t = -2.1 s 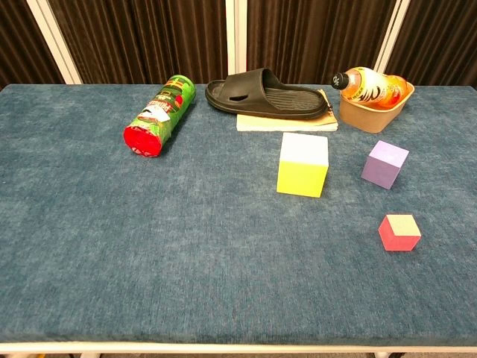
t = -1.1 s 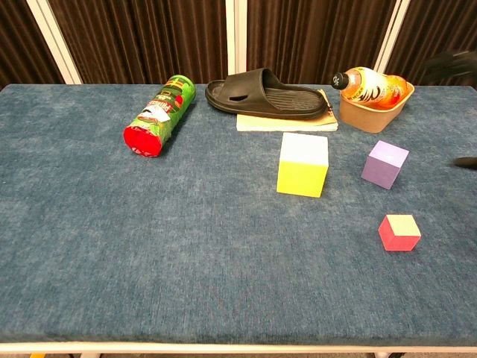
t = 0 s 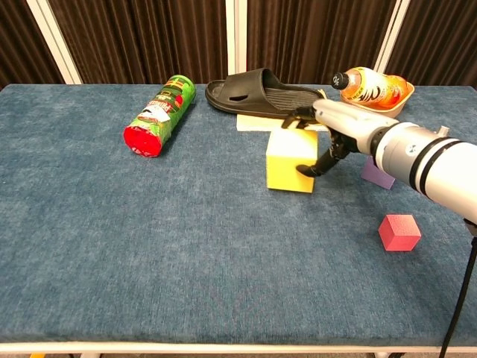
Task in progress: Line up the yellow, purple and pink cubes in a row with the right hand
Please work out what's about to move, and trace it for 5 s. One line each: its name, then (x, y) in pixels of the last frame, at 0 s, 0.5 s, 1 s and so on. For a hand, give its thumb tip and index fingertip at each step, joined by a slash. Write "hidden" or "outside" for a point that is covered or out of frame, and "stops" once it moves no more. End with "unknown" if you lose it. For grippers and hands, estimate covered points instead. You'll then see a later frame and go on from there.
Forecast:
yellow cube: (291, 160) (235, 152) (224, 161) stops
purple cube: (385, 164) hidden hidden (385, 164) (384, 162) (375, 152) (324, 153) (284, 164) (272, 166) stops
right robot hand: (297, 168)/(282, 127) (240, 160)/(227, 121) (263, 172)/(242, 106) (385, 152)/(341, 94) (410, 173)/(365, 128) (385, 165)/(359, 140) (332, 167)/(310, 132) (291, 179)/(274, 143) (285, 181)/(267, 132) (290, 170)/(269, 108) (292, 161)/(267, 98)

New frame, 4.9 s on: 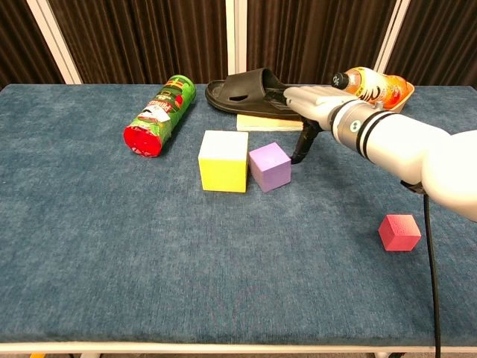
purple cube: (270, 167) (268, 170) (268, 170) (267, 169) (265, 167) (264, 167) (256, 166) stops
pink cube: (399, 233) (399, 233) (399, 233) (399, 233) (399, 233) (399, 233) (399, 233) (399, 233) (399, 233) (399, 233) (392, 210)
right robot hand: (291, 160)/(266, 97) (296, 166)/(269, 100) (275, 185)/(238, 116) (258, 182)/(227, 117) (263, 177)/(233, 113) (291, 162)/(261, 98) (281, 166)/(252, 104) (328, 173)/(298, 108) (423, 235)/(388, 185) (418, 249)/(392, 211) (397, 221)/(383, 191)

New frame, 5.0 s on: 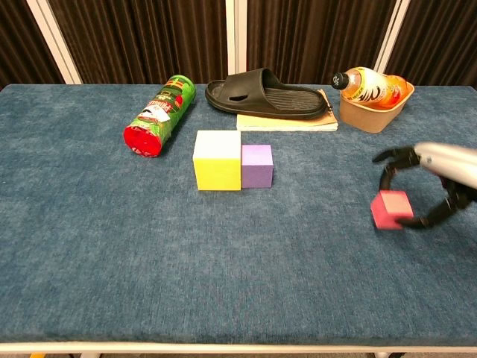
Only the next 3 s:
pink cube: (392, 210) (318, 160) (287, 164) (283, 167) (282, 168) (280, 167) (276, 168)
right robot hand: (397, 221)/(383, 191) (320, 170)/(312, 145) (288, 172)/(283, 148) (282, 174)/(276, 150) (296, 163)/(285, 126) (291, 155)/(280, 118) (287, 160)/(275, 118)

